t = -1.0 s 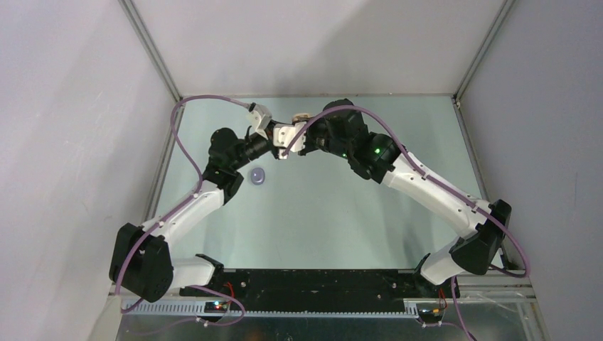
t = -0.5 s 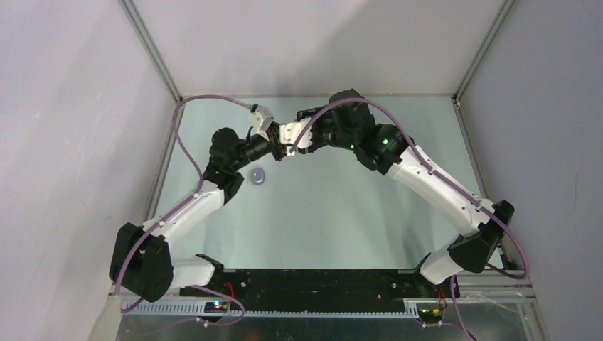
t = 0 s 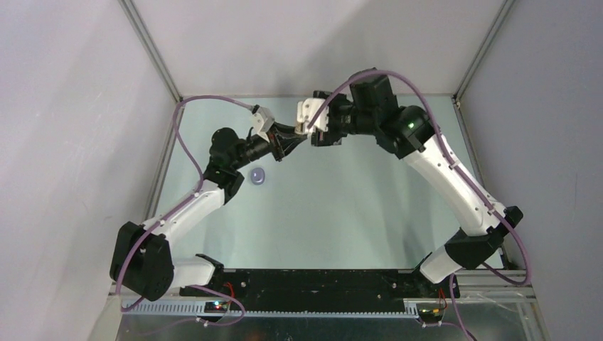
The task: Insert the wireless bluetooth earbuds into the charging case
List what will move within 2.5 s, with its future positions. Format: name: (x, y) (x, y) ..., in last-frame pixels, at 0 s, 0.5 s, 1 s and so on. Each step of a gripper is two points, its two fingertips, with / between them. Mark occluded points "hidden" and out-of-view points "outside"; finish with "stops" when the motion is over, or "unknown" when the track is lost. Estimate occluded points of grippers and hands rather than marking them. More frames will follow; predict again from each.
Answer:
beige earbud charging case: (302, 129) (304, 136) (305, 140) (308, 146) (306, 176) (300, 180)
robot's left gripper: (303, 131)/(307, 135) (304, 138)/(306, 143) (301, 133)/(303, 138) (305, 143)/(308, 146) (304, 179)/(307, 179) (284, 176)/(301, 180)
robot's right gripper: (313, 131)/(314, 106) (313, 147)/(312, 123) (309, 158)/(308, 135) (326, 149)/(332, 129) (347, 156)/(363, 140) (346, 147)/(364, 135)

